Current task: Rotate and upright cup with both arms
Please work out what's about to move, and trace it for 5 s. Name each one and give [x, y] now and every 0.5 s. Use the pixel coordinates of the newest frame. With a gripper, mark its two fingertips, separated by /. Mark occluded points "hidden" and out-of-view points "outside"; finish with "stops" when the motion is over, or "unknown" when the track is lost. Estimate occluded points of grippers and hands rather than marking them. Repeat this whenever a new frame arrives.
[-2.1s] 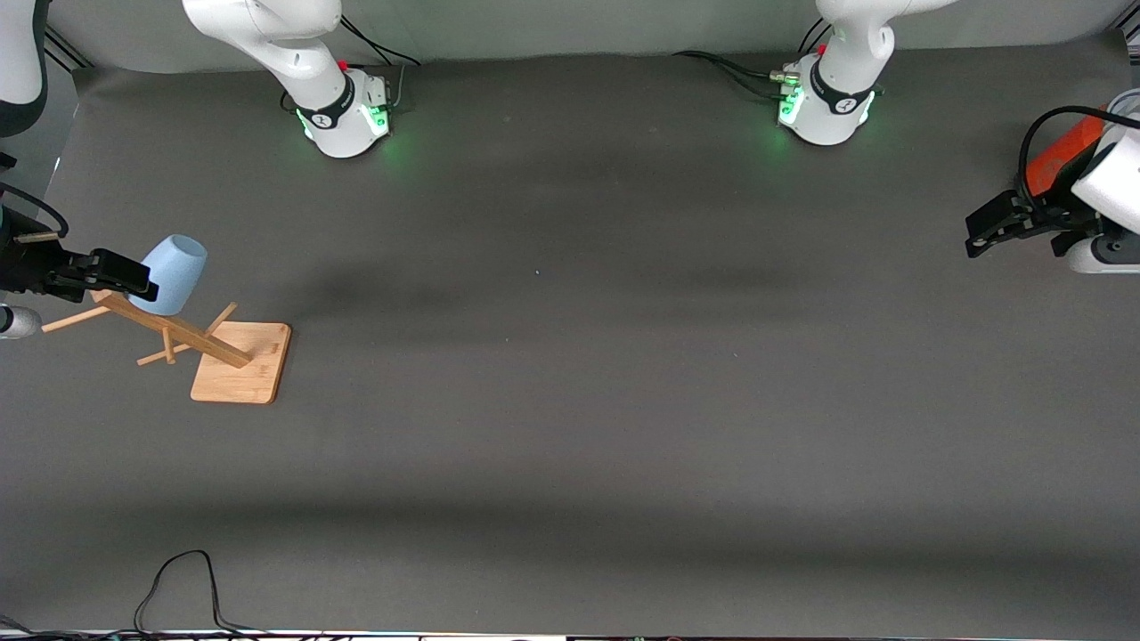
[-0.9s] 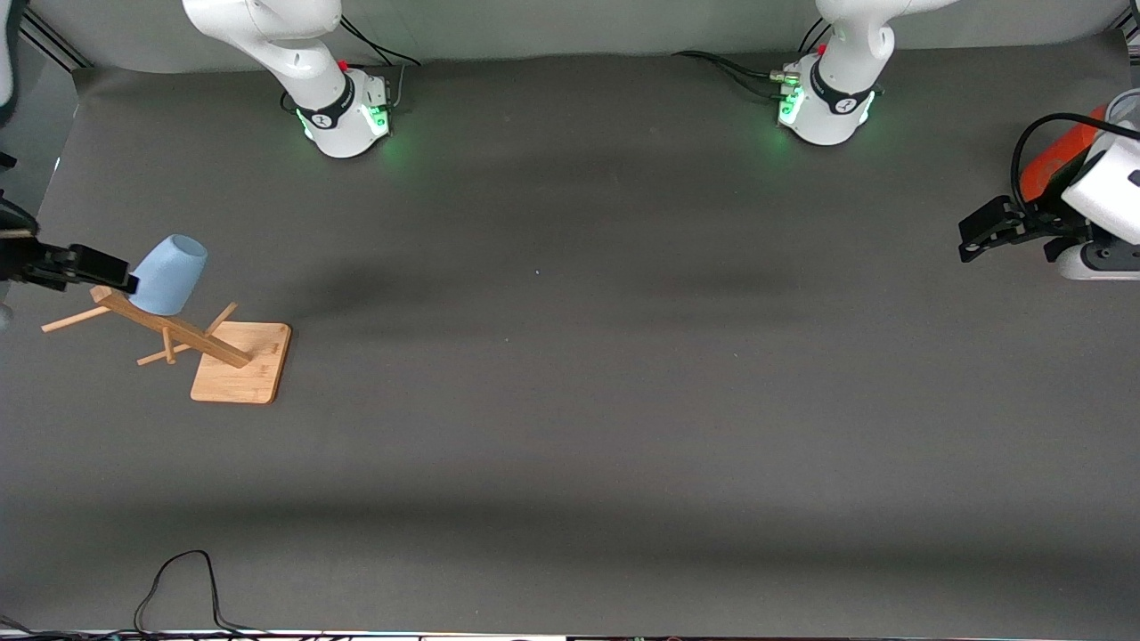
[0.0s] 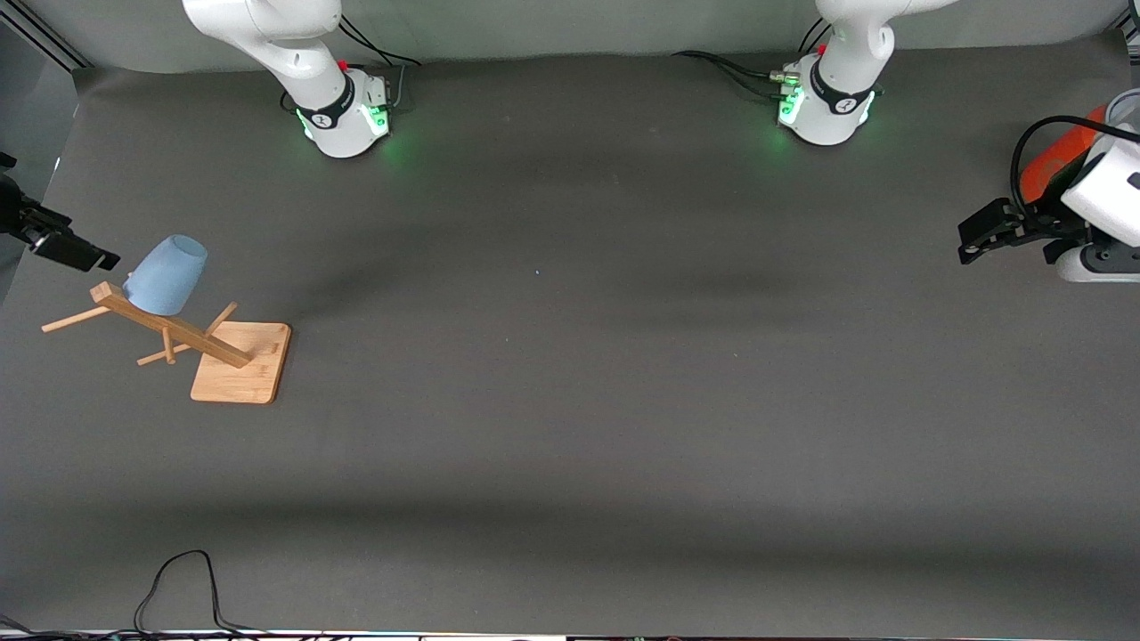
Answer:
light blue cup: [167, 274] [167, 274] [167, 274] [167, 274] [167, 273] [169, 268] [208, 231] [320, 211] [463, 231] [546, 266] [574, 283]
robot's right gripper: [69, 227]/[113, 262] [78, 234]/[106, 280] [126, 252]/[150, 294] [155, 262]/[178, 302] [164, 267]/[183, 300] [162, 263]/[181, 296] [204, 226]/[225, 261] [314, 195]/[329, 235] [463, 217]/[466, 260] [539, 251]/[539, 291] [569, 270]/[567, 305]

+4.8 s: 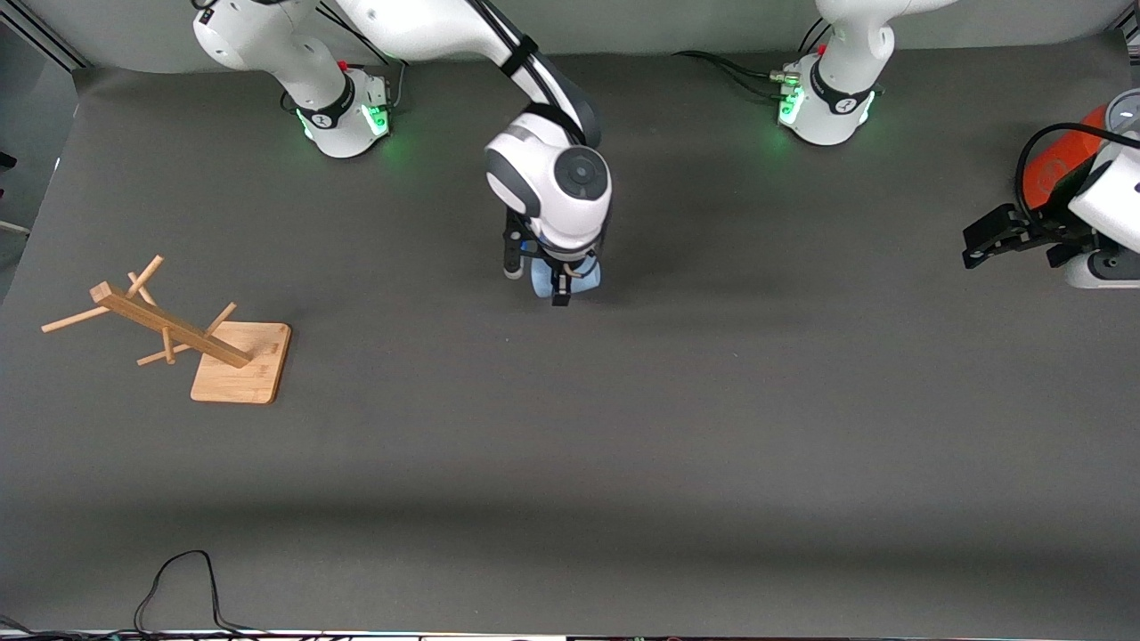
light blue cup: [566, 276] [582, 290] [585, 293] [588, 296] [588, 298] [588, 300] stops
robot's left gripper: [970, 261]/[1048, 261] [968, 262]/[1047, 262] [970, 262]/[1048, 261] [963, 262]/[1042, 260] [912, 263]/[988, 259] [831, 276]/[902, 267] [705, 291]/[768, 278] [594, 283]/[646, 268] [556, 287]/[600, 275] [564, 294]/[598, 284] [578, 300]/[590, 296]
robot's right gripper: [557, 261]/[556, 298] [574, 276]/[572, 311] [575, 279]/[572, 314] [574, 277]/[571, 318] [574, 277]/[570, 319] [541, 245]/[542, 294] [414, 203]/[442, 258] [246, 198]/[305, 228] [184, 226]/[245, 244] [135, 249]/[196, 261] [112, 271]/[175, 276]

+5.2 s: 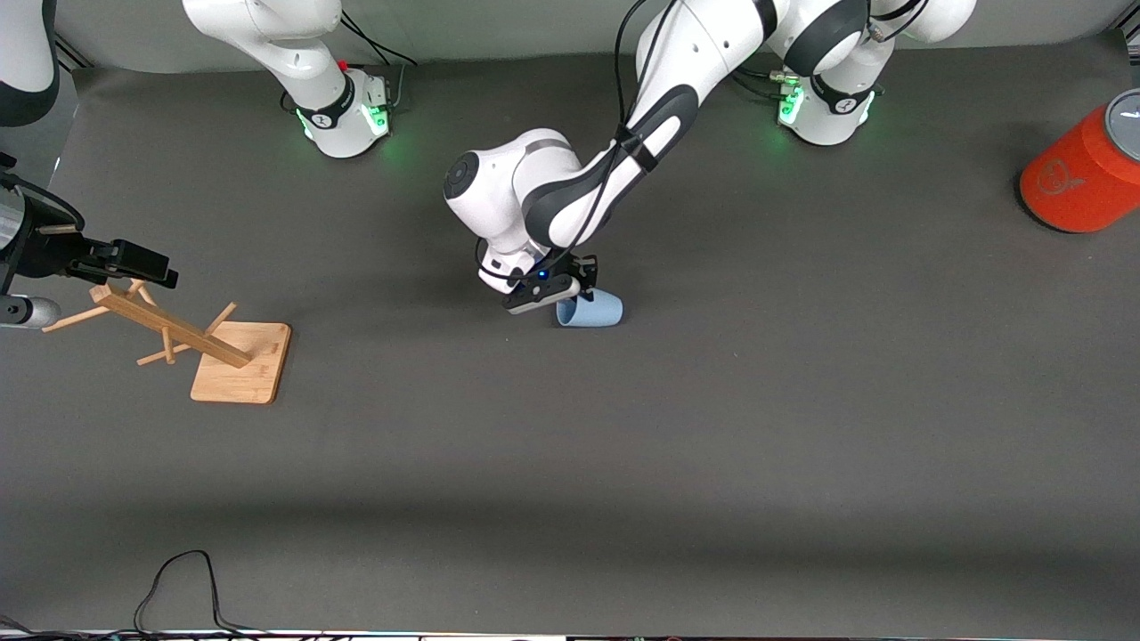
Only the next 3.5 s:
light blue cup: [588, 308] [591, 298] [591, 288] [585, 278] stops
robot's left gripper: [580, 300]/[590, 297] [597, 297]/[599, 296] [612, 279]/[614, 278] [596, 256]/[598, 255] [593, 267]/[610, 259] [618, 291]/[664, 267] [767, 320]/[827, 303] [953, 276]/[1022, 268]
robot's right gripper: [109, 277]/[173, 281] [106, 280]/[171, 283] [102, 282]/[167, 286] [108, 285]/[173, 287] [110, 297]/[176, 296] [103, 299]/[169, 297] [96, 298]/[164, 297] [94, 298]/[161, 297]

